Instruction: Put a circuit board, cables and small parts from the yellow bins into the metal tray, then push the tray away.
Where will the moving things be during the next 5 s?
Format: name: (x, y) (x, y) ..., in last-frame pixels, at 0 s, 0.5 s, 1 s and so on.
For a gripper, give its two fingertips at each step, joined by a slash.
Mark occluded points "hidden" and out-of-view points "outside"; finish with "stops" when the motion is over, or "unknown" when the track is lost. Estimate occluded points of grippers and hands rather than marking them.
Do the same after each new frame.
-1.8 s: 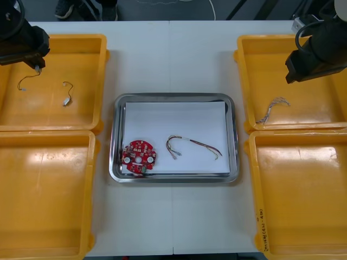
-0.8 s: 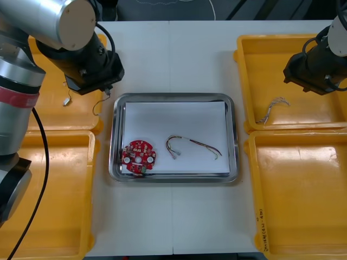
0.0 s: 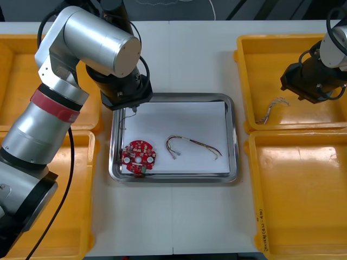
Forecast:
small silver motor with wire: (130, 115) (134, 121) (138, 126) stops
grey and white cable bundle: (272, 109) (272, 109) (272, 109) (272, 110) (273, 108) (286, 100) (303, 97) (303, 98) (302, 99) (301, 100) (300, 102)
robot's left gripper: (138, 105)/(135, 106) (146, 113)/(143, 114) (150, 116)/(141, 117) (153, 115)/(137, 118) (138, 92)/(120, 96) (98, 68)/(79, 75) (61, 70)/(42, 72) (52, 79)/(34, 80) (62, 87)/(45, 86) (68, 91)/(52, 89) (79, 97)/(64, 95)
robot's right gripper: (281, 89)/(296, 98) (270, 95)/(284, 104) (267, 99)/(280, 109) (270, 106)/(271, 106) (269, 102)/(269, 103) (297, 91)/(298, 92) (309, 90)/(309, 90) (301, 87)/(313, 98) (298, 94)/(311, 104) (297, 95)/(311, 105) (295, 97)/(308, 107)

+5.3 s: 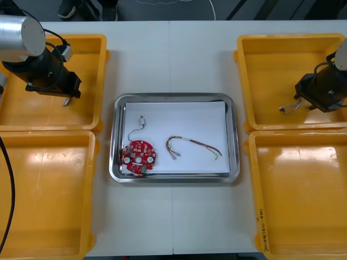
grey and white cable bundle: (300, 102) (300, 102) (303, 103) (302, 102) (301, 93) (286, 92) (272, 97) (260, 103) (246, 106) (229, 107) (212, 107)
robot's left gripper: (81, 96)/(66, 94) (80, 99)/(65, 97) (80, 104)/(65, 102) (80, 103)/(65, 101) (74, 103)/(70, 103) (68, 104)/(64, 104) (54, 87)/(50, 87) (60, 71)/(55, 73) (81, 73)/(76, 74) stops
robot's right gripper: (294, 98)/(307, 108) (297, 101)/(306, 107) (301, 104)/(302, 104) (300, 103)/(301, 103) (299, 89)/(300, 89) (281, 85)/(281, 85) (261, 87)/(262, 87) (259, 94)/(260, 94) (237, 100)/(238, 100) (219, 103)/(219, 103) (200, 102)/(200, 101)

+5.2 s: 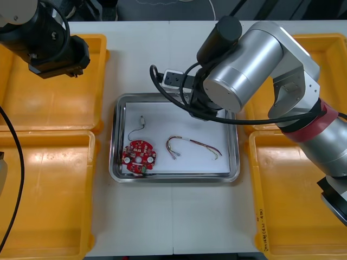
grey and white cable bundle: (205, 108) (199, 114) (197, 118) (196, 121) stops
robot's left gripper: (82, 73)/(78, 74) (82, 73)/(78, 74) (82, 73)/(78, 74) (82, 73)/(78, 74) (82, 73)/(78, 74) (82, 73)/(78, 74) (84, 73)/(79, 74) (92, 79)/(88, 79) (112, 90)/(108, 91) (136, 103)/(132, 104) (144, 120)/(140, 120)
robot's right gripper: (195, 102)/(195, 101) (197, 112)/(197, 111) (194, 117)/(194, 116) (193, 126)/(194, 114) (192, 128)/(193, 112) (205, 119)/(207, 102) (236, 105)/(243, 90) (255, 101)/(270, 92) (276, 118)/(294, 116) (299, 130)/(318, 131) (290, 125)/(310, 126)

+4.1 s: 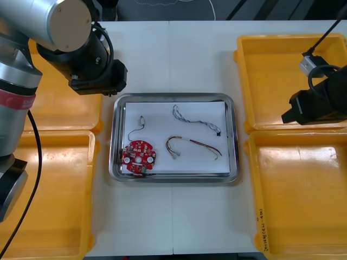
robot's left gripper: (117, 94)/(112, 94) (139, 107)/(135, 108) (147, 120)/(143, 120) (157, 119)/(153, 119) (158, 123)/(154, 123) (164, 122)/(147, 122) (160, 116)/(142, 115) (133, 97)/(114, 99) (104, 94)/(84, 95) (61, 110)/(42, 110) (40, 124)/(20, 124)
robot's right gripper: (281, 122)/(299, 121) (297, 128)/(315, 129) (291, 128)/(311, 130) (293, 139)/(312, 141) (292, 140)/(312, 141) (292, 141)/(312, 143) (292, 142)/(311, 144) (289, 142)/(309, 144) (271, 146)/(289, 144) (253, 155)/(270, 145) (225, 157)/(234, 140)

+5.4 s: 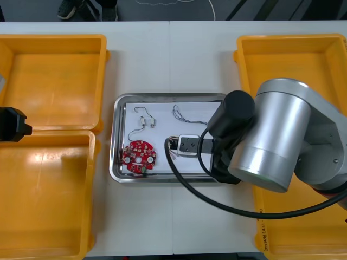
small silver motor with wire: (138, 128) (138, 128) (138, 128) (138, 128) (138, 128) (138, 128) (138, 128) (136, 129) (137, 127) (146, 115) (146, 113)
small silver motor with wire: (147, 117) (147, 117) (147, 117) (147, 117) (147, 117) (147, 117) (147, 117) (144, 118) (144, 116) (155, 105) (155, 103)
grey and white cable bundle: (196, 121) (196, 121) (196, 121) (196, 121) (196, 121) (196, 121) (196, 121) (192, 119) (193, 116) (203, 110) (203, 108)
metal tray lined with white paper: (174, 138) (174, 138) (174, 138) (174, 138) (174, 138) (174, 138) (174, 138) (172, 136) (173, 133) (181, 125) (180, 122)
round red circuit board: (139, 157) (139, 157) (139, 157) (139, 157) (139, 157) (139, 157) (139, 157) (137, 158) (139, 156) (146, 142) (145, 140)
red, black and yellow cable: (191, 145) (191, 145) (191, 145) (191, 145) (191, 145) hidden (191, 145) (189, 143) (190, 140) (197, 133) (197, 131)
robot's left gripper: (32, 131)/(11, 131) (27, 141)/(6, 142) (25, 145)/(4, 146) (25, 145)/(5, 147) (24, 144)/(4, 146) (23, 143)/(2, 145) stops
robot's right gripper: (216, 169)/(218, 149) (207, 181)/(207, 161) (196, 187)/(195, 167) (182, 191)/(180, 171) (177, 190)/(175, 171) (177, 188)/(175, 169) (178, 189)/(176, 171) (178, 180)/(177, 175) (180, 178)/(180, 173) (184, 169)/(184, 164) (183, 166)/(183, 161)

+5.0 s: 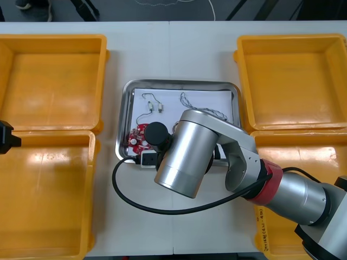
small silver motor with wire: (146, 113) (145, 102) (143, 91) (144, 79) (145, 68) (141, 61) (140, 56) stops
small silver motor with wire: (155, 103) (154, 93) (152, 83) (154, 71) (154, 61) (150, 54) (149, 48) (148, 46) stops
grey and white cable bundle: (203, 108) (201, 100) (199, 90) (199, 79) (198, 69) (194, 62) (194, 57) hidden (191, 53) (191, 53) hidden
metal tray lined with white paper: (180, 122) (178, 113) (175, 101) (176, 89) (176, 77) (171, 70) (170, 64) (169, 62) stops
round red circuit board: (145, 140) (143, 128) (140, 116) (142, 103) (142, 91) (138, 83) (137, 77) stops
red, black and yellow cable: (197, 131) hidden (192, 110) (192, 98) (191, 88) (186, 80) (185, 73) (185, 70) (185, 68) stops
robot's right gripper: (183, 166)/(183, 161) (180, 154)/(180, 149) (175, 142)/(175, 137) (176, 128)/(176, 123) (173, 117)/(173, 112) (170, 108)/(171, 104) (169, 100)/(169, 96) (168, 98)/(168, 94) (170, 97)/(170, 93) (172, 104)/(172, 88) (169, 95)/(169, 77)

